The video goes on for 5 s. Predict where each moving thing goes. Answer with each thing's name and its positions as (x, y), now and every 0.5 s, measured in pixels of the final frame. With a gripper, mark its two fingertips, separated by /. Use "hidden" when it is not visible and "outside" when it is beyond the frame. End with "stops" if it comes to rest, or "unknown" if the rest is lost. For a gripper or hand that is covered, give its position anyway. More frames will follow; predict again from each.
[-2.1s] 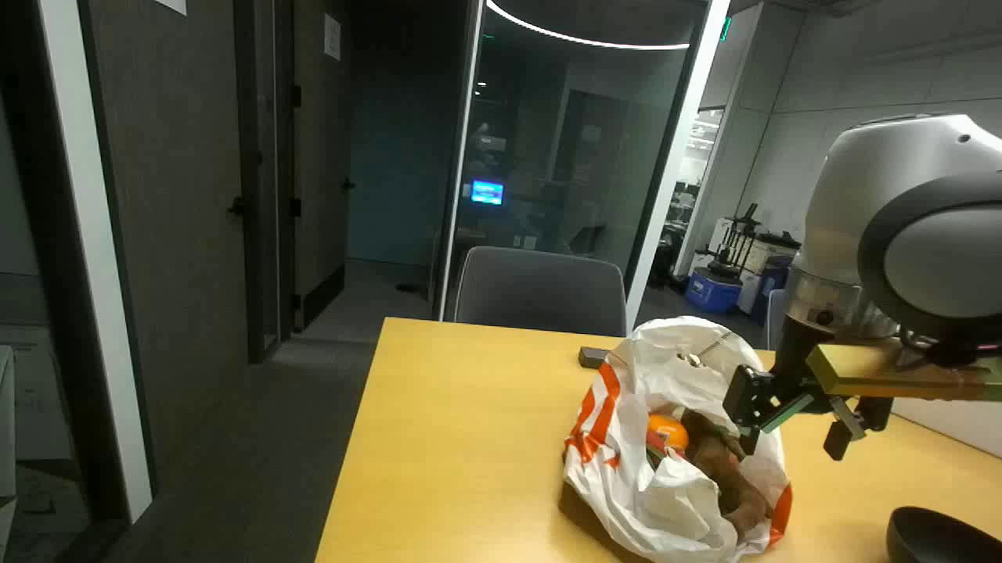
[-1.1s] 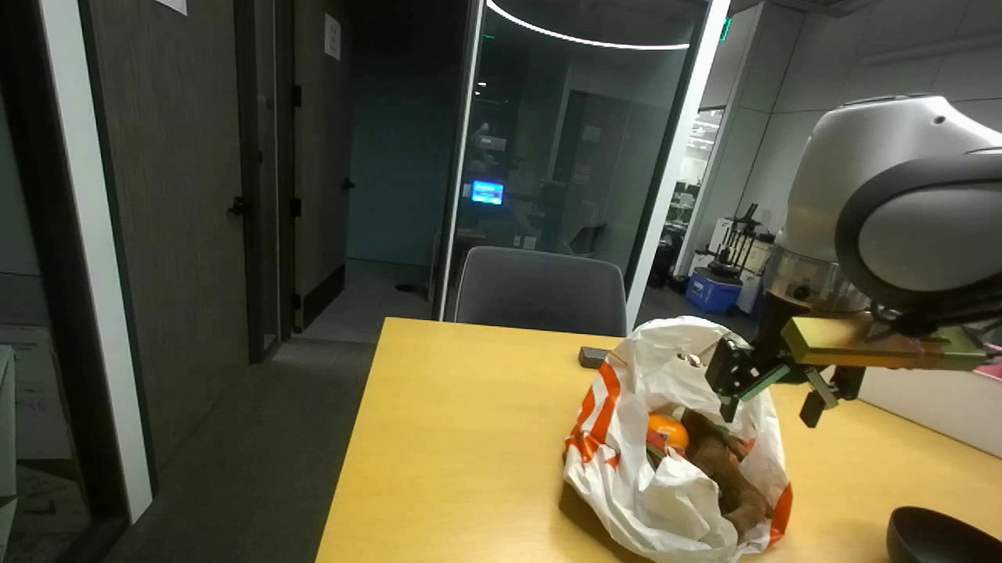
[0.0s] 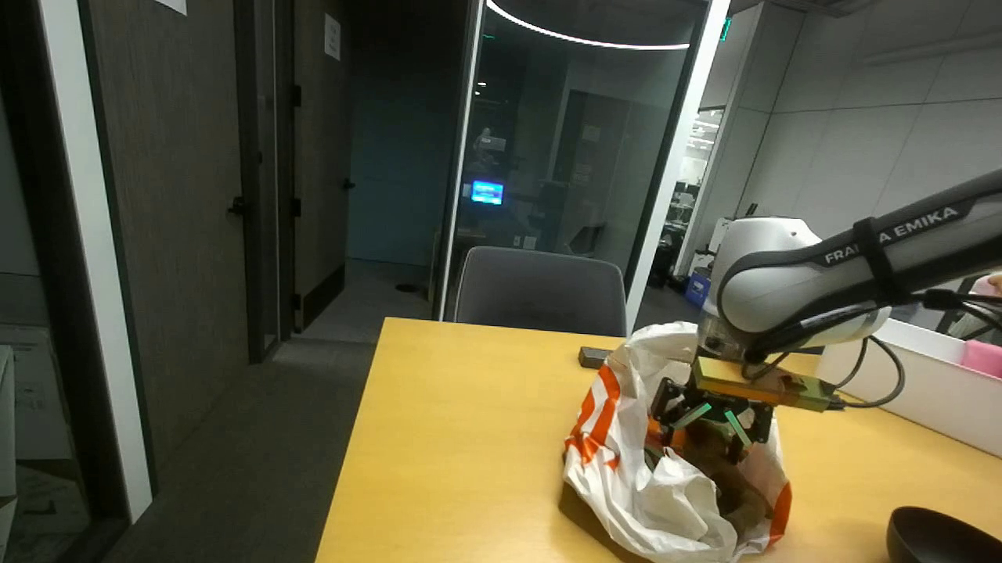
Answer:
brown plush moose: (722, 474) (725, 484) (726, 480) (743, 451) (757, 427) (732, 448) (831, 442) (925, 405) (921, 425) (910, 450) (903, 471)
green toy fruit: hidden hidden hidden (698, 421) (709, 447) hidden (709, 446) stops
gripper: (728, 458)/(667, 446) (740, 487)/(689, 478) (723, 470)/(706, 467) (727, 426)/(719, 425) (744, 410)/(737, 409) (719, 439)/(715, 437) (811, 439)/(807, 438) (929, 400)/(923, 398) (929, 420)/(920, 419) (877, 436)/(867, 435) (922, 435)/(881, 429)

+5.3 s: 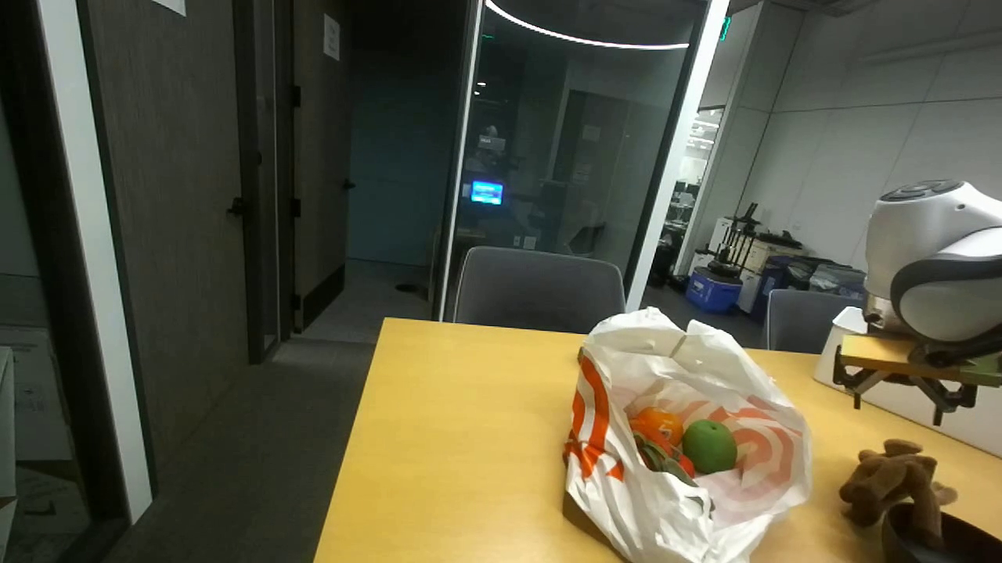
gripper: (931, 420)/(861, 406) (868, 383)/(795, 370) (801, 362)/(735, 357) (861, 337)/(788, 341) (796, 358)/(740, 365) (729, 420)/(686, 429) (730, 442)/(679, 448) (701, 432)/(645, 427) (696, 430)/(641, 427) (680, 440)/(627, 439) (664, 448)/(627, 448)

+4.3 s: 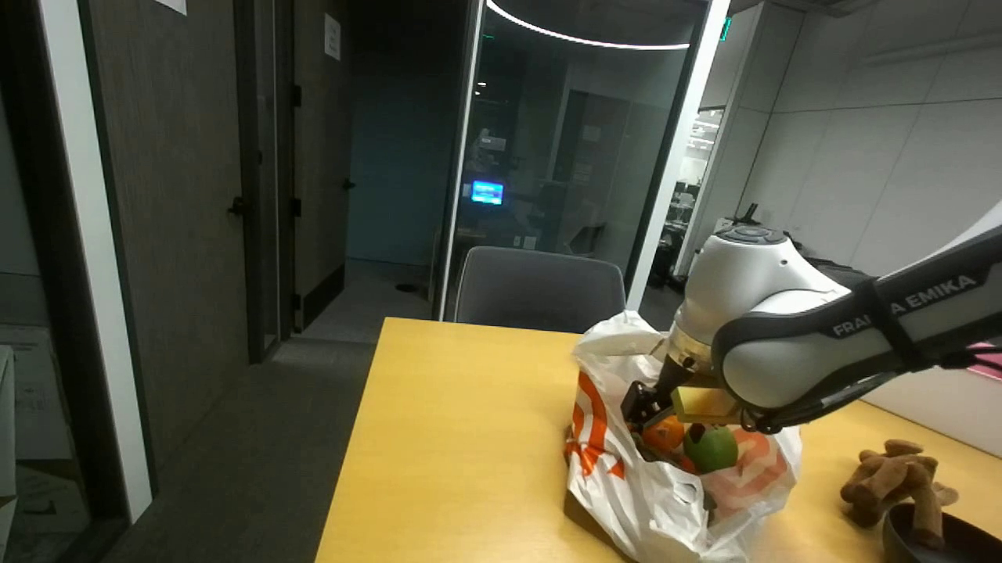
red plush radish with green leaves: (670, 469) (672, 472) (673, 474) (681, 467) (702, 447) (749, 415) (832, 386) (897, 384) (906, 435) (906, 479) (907, 481)
gripper: (690, 436)/(636, 435) (674, 446)/(623, 446) (655, 449)/(634, 449) (657, 444)/(653, 444) (694, 420)/(690, 420) (734, 389)/(732, 389) (813, 352)/(811, 351) (901, 354)/(898, 352) (905, 420)/(899, 417) (907, 451)/(900, 449) (922, 457)/(915, 453)

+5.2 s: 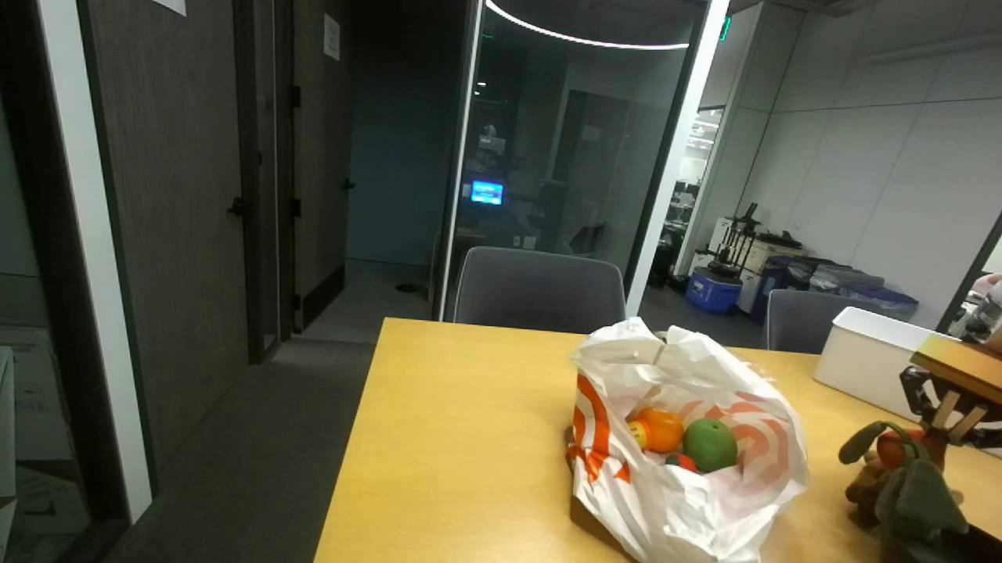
red plush radish with green leaves: (907, 474) (912, 467) (869, 461) (836, 474) (821, 482) stops
gripper: (932, 449)/(924, 445) (943, 437)/(936, 433) (895, 442)/(889, 438) (889, 447)/(861, 425) (904, 412)/(845, 371) (878, 380)/(807, 343) (798, 354)/(730, 323) (731, 364)/(671, 338) (729, 432)/(671, 420) (752, 453)/(691, 452) (752, 461)/(689, 456)

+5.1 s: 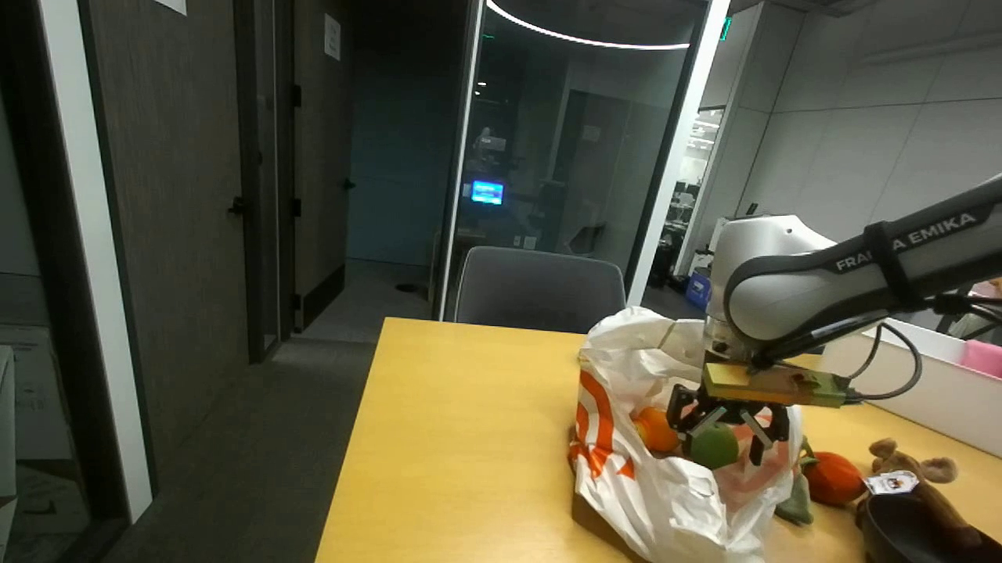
green toy fruit: (711, 446) (711, 443) (714, 443) (715, 430) (707, 388) (705, 367) (811, 378) (904, 468) (958, 535) (968, 555) (951, 559)
white and red plastic bag: (684, 438) (684, 433) (684, 433) (685, 428) (686, 414) (687, 434) stops
gripper: (751, 460)/(687, 452) (747, 445)/(687, 427) (742, 453)/(695, 436) (735, 436)/(694, 420) (732, 398)/(695, 377) (723, 373)/(690, 350) (850, 389)/(811, 367) (956, 465)/(904, 441) outside/(948, 525) outside/(925, 500) (949, 459)/(867, 445)

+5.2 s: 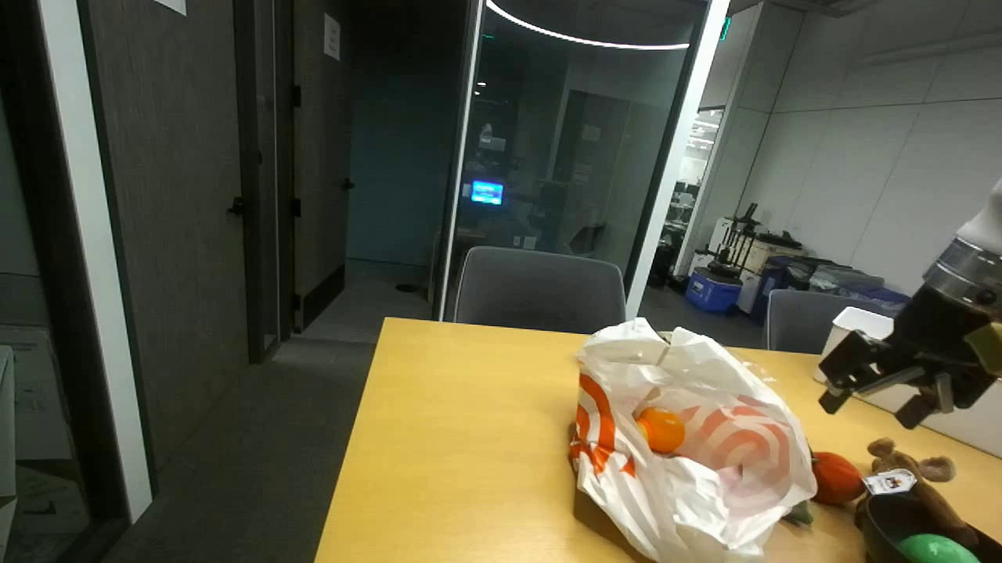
green toy fruit: (939, 557) (924, 547) (913, 536) (914, 538) (922, 547) (915, 540) stops
gripper: (898, 421)/(827, 409) (751, 383)/(700, 370) (715, 413)/(664, 399) (715, 432)/(659, 423) (701, 430)/(647, 421) (697, 429)/(649, 420) (680, 424)/(663, 420) (682, 420)/(669, 417) (692, 409)/(650, 398) (691, 412)/(640, 399) (684, 418)/(645, 408)

